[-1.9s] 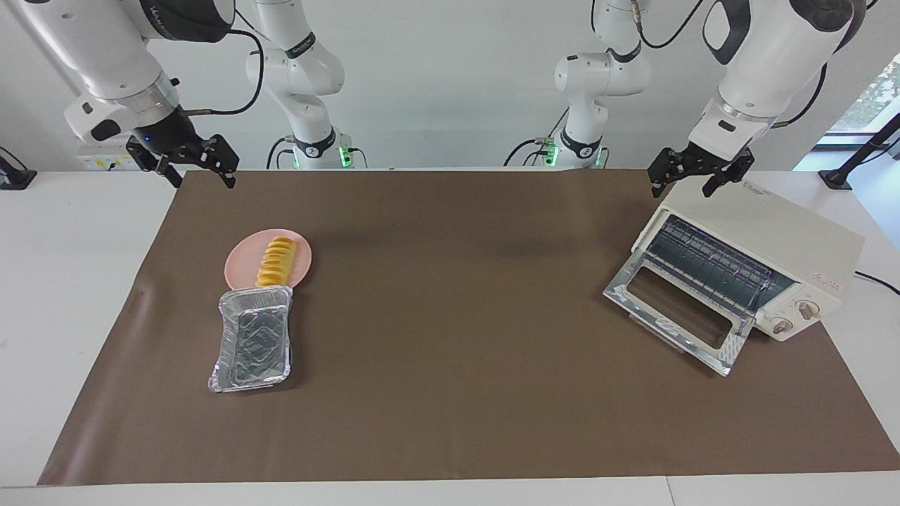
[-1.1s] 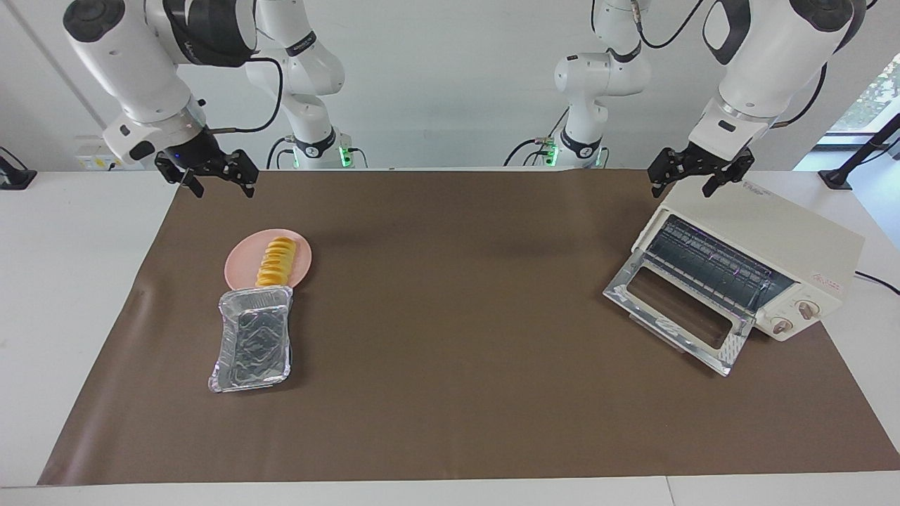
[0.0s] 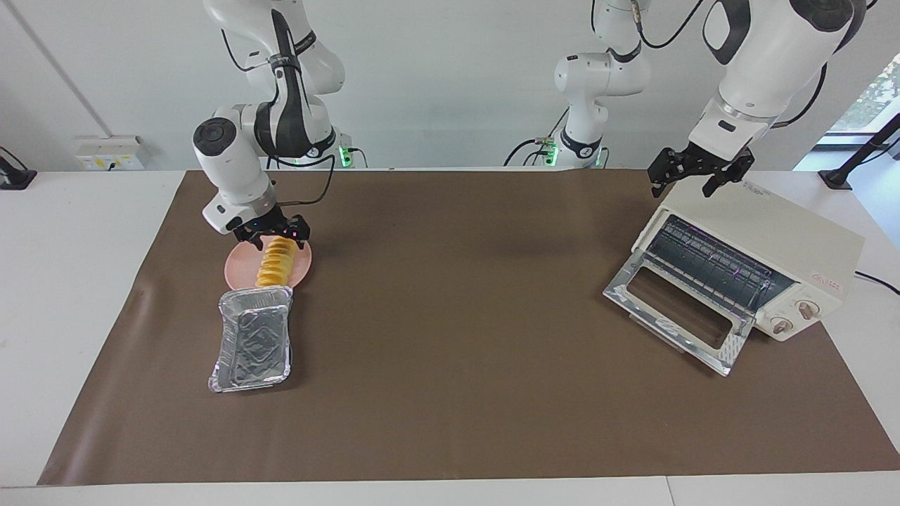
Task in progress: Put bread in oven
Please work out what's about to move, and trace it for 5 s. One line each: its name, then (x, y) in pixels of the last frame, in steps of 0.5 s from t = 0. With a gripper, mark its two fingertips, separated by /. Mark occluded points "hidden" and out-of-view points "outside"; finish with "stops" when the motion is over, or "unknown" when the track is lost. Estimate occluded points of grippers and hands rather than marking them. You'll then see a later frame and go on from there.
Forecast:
yellow ridged bread loaf: (277, 263) (277, 263) (277, 263) (276, 264) (270, 255) (264, 259) (240, 294) (240, 328) (248, 343) (253, 349) (257, 346)
robot's right gripper: (262, 248)/(300, 247) (256, 254)/(293, 255) (261, 255)/(292, 256) (272, 257)/(283, 257) (271, 238)/(284, 238) (264, 240)/(279, 240) (235, 277)/(252, 275) (232, 311)/(250, 309) (240, 326)/(258, 323) (241, 334)/(268, 331) (230, 326)/(272, 321)

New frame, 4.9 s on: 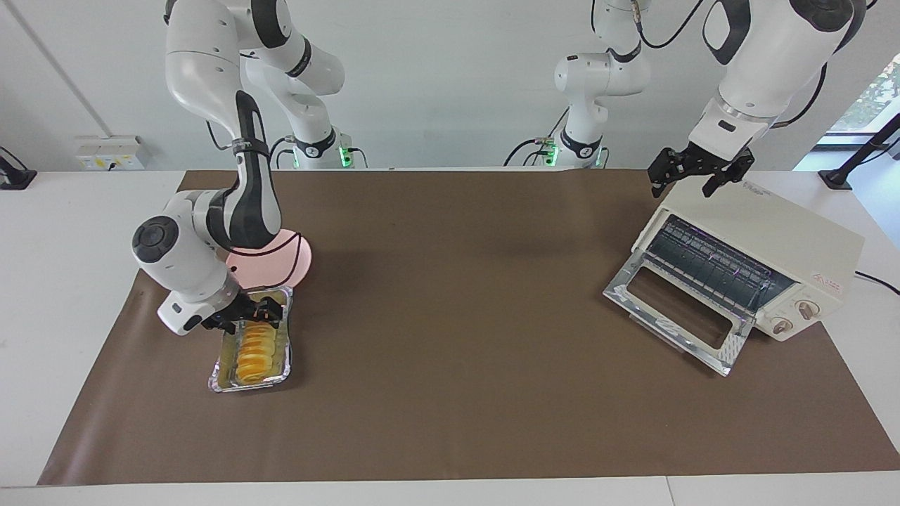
yellow ridged bread loaf: (257, 346) (257, 346) (257, 346) (257, 346) (257, 346) (257, 346) (257, 346) (252, 348) (244, 355) (243, 361) (311, 359)
aluminium foil tray: (253, 339) (253, 339) (253, 339) (253, 339) (253, 339) (253, 339) (253, 339) (247, 341) (239, 347) (239, 353) (309, 349)
robot's right gripper: (234, 330)/(274, 325) (214, 300)/(258, 296) (196, 247)/(244, 244) (181, 290)/(227, 287) (183, 326)/(225, 321) (188, 328)/(229, 323) (190, 331)/(230, 326) (199, 338)/(229, 335) (214, 338)/(215, 338) (214, 344)/(215, 344) (283, 342)/(284, 342)

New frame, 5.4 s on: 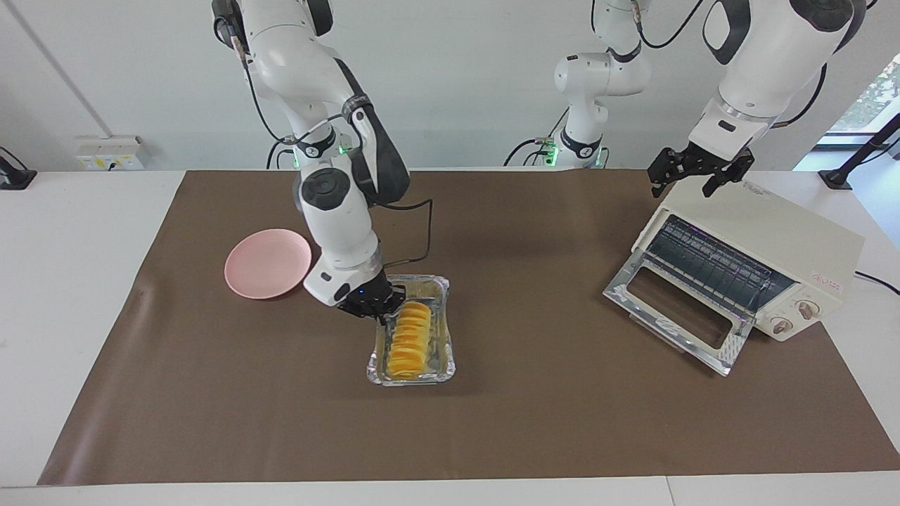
yellow ridged bread loaf: (411, 340) (475, 338) (493, 345) stops
aluminium foil tray: (412, 332) (479, 329) (497, 336) stops
robot's left gripper: (659, 193)/(706, 193) (659, 193)/(706, 193) (659, 193)/(706, 193) (658, 193)/(705, 193) (647, 195)/(692, 194) (548, 260)/(594, 260) (460, 309)/(503, 309) (442, 319)/(484, 319) (437, 322)/(477, 321) (444, 324)/(475, 323) (449, 324)/(471, 323)
robot's right gripper: (380, 323)/(381, 323) (445, 320)/(446, 320) (465, 327)/(468, 327) (431, 323)/(468, 322) (341, 314)/(387, 314) (245, 249)/(296, 249) (195, 197)/(248, 199) stops

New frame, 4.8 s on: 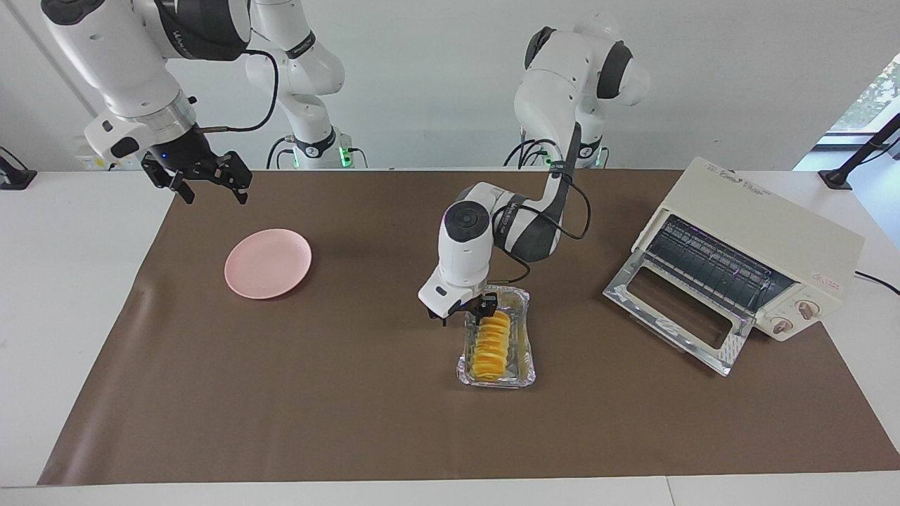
yellow ridged bread loaf: (492, 346) (489, 344) (524, 340) (577, 327) (623, 321) (661, 325) (686, 318) (691, 312) (700, 307) (710, 302) (712, 299)
aluminium foil tray: (495, 337) (493, 337) (526, 330) (578, 319) (623, 313) (661, 315) (687, 307) (692, 301) (702, 295) (713, 291) (715, 288)
robot's left gripper: (445, 323)/(475, 322) (459, 324)/(461, 324) (484, 327)/(485, 326) (532, 324)/(532, 324) (582, 321)/(583, 321) (620, 323)/(621, 323) (645, 314)/(646, 313) (652, 310)/(652, 309) (663, 306)/(664, 306) (678, 302)/(678, 302) (676, 300)/(676, 299)

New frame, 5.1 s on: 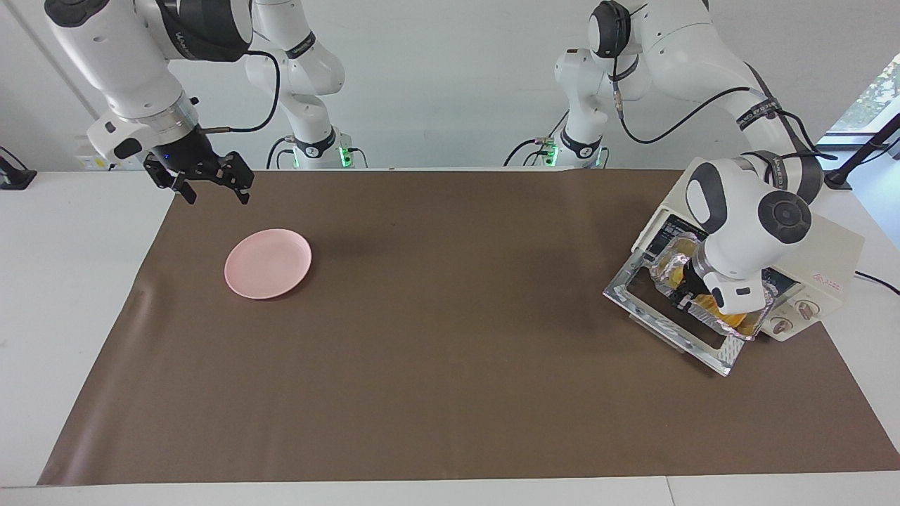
yellow ridged bread loaf: (712, 298) (717, 289) (720, 288) (713, 286) (714, 282) (719, 278) stops
robot's left gripper: (675, 299)/(676, 298) (683, 291)/(684, 290) (686, 290)/(687, 289) (677, 292)/(677, 291) (681, 288)/(681, 287) (688, 284)/(688, 283) (692, 282)/(692, 281) (689, 281)/(689, 280) (689, 281)/(689, 280) (689, 284)/(692, 278) (690, 290)/(699, 272)

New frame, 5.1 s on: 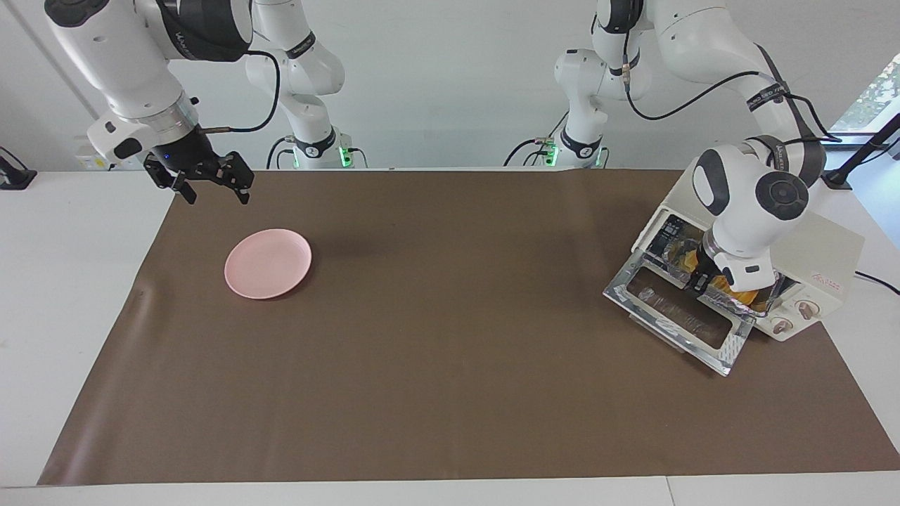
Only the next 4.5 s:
robot's left gripper: (689, 291)/(700, 271) (688, 296)/(706, 265) (698, 296)/(716, 264) (689, 294)/(710, 262) (675, 254)/(702, 225) (675, 217)/(708, 193) (685, 175)/(729, 172) (665, 181)/(711, 182) stops

